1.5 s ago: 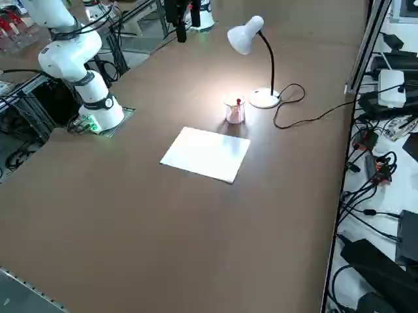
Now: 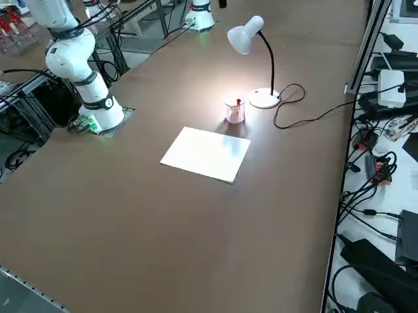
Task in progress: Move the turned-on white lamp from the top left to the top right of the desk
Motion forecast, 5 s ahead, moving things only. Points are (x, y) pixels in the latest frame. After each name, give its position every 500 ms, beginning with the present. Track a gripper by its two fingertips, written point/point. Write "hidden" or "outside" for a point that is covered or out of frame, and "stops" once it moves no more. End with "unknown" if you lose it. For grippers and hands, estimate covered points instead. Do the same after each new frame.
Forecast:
white gooseneck desk lamp: (257, 63) (257, 63) (257, 63) (257, 63) (257, 63) (257, 63) (257, 63) (257, 63) (258, 50) (269, 44) (270, 64)
gripper: (224, 7)/outside (237, 9)/outside (243, 19)/(250, 10) (250, 23)/(256, 14) (254, 32)/(259, 23) (258, 35)/(263, 26) (259, 35)/(264, 26) (259, 36)/(264, 29) (263, 29)/(269, 21) (279, 6)/outside (278, 24)/(298, 10)

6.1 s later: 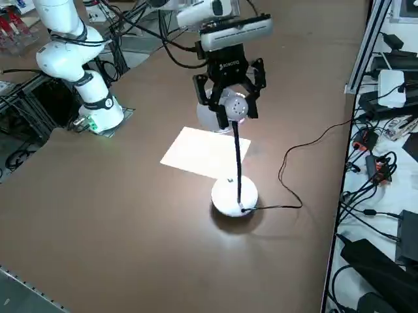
white gooseneck desk lamp: (229, 153) (227, 156) (224, 160) (225, 162) (228, 164) stops
gripper: (224, 130)/(252, 121) (220, 138)/(246, 131) (218, 140)/(245, 133) (221, 140)/(248, 134) (223, 139)/(249, 133) (224, 137)/(250, 132) (219, 136)/(252, 130) (215, 132)/(251, 126) (192, 105)/(231, 100) (183, 70)/(214, 60) (189, 46)/(206, 30)

